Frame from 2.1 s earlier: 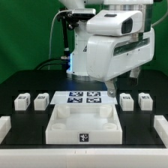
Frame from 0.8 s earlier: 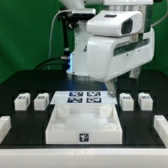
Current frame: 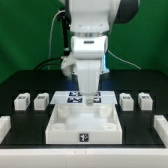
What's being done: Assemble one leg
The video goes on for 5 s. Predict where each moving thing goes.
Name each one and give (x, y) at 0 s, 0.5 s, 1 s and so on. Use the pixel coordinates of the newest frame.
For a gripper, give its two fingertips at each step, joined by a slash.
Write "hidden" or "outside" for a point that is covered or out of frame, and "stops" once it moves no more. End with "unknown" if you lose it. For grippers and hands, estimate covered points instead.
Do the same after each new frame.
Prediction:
white square tabletop: (84, 124) (84, 124) (84, 124) (85, 125) (88, 128) (103, 131) (122, 135) (127, 135) (129, 135) stops
gripper: (90, 104)/(90, 93) (85, 119)/(84, 107) (83, 118)/(82, 108) (82, 114)/(82, 112) (82, 114)/(82, 112) (98, 118)/(98, 117) (114, 122)/(114, 120) (118, 121)/(118, 120) (119, 126)/(116, 116) (118, 128)/(116, 115) (115, 116)/(116, 105)

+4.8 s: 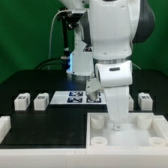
gripper: (118, 126)/(115, 114) (120, 103)/(126, 94) (137, 98)/(157, 92) (137, 96)/(162, 93) (135, 95)/(159, 93) (135, 93)/(159, 91) (137, 96)/(160, 95) (136, 98)/(159, 97) (139, 98)/(161, 97) (140, 98)/(163, 97) (136, 102)/(159, 101)

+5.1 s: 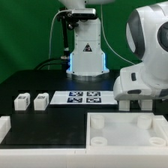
white table leg with tags: (145, 101) (146, 101) (143, 94) (141, 83) (149, 69) (148, 74) (160, 76) (158, 96) (158, 112) (160, 120) (159, 124)
gripper: (137, 102)/(159, 101) (143, 102)/(153, 102) (143, 102)/(153, 101) (137, 82)/(148, 80) (142, 66)/(156, 63) (140, 65)/(154, 63) (152, 64)/(166, 63) (149, 79)/(164, 78) (149, 102)/(164, 100) (152, 110)/(166, 108) (151, 115)/(166, 112)

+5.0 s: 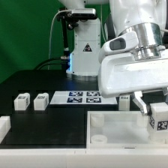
white table leg with tags: (159, 124) (158, 124) (158, 124) (158, 124) (158, 124) (158, 124) (155, 124) (157, 125) (159, 126) (160, 126) (161, 126)
gripper: (151, 115)/(166, 112) (145, 116)/outside (142, 117)/outside (143, 116)/outside (146, 117)/outside (139, 123)/outside (147, 120)/(163, 118) (151, 119)/(165, 122) (157, 119)/(163, 125) (149, 117)/outside (144, 124)/outside

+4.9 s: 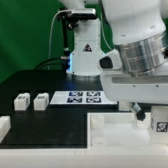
gripper: (144, 121)/outside (148, 125)/outside (155, 123)/outside (163, 122)/outside (154, 121)/outside (146, 125)/outside (148, 127)/outside (152, 125)/(166, 126) (156, 123)/(163, 128) (155, 123)/(164, 127) (146, 122)/outside

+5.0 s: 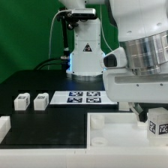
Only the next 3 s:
gripper: (146, 122)/outside (143, 126)/outside (152, 124)/outside (158, 121)/(166, 126) (161, 120)/(163, 128) (162, 118)/(162, 131) (160, 105)/(161, 120)

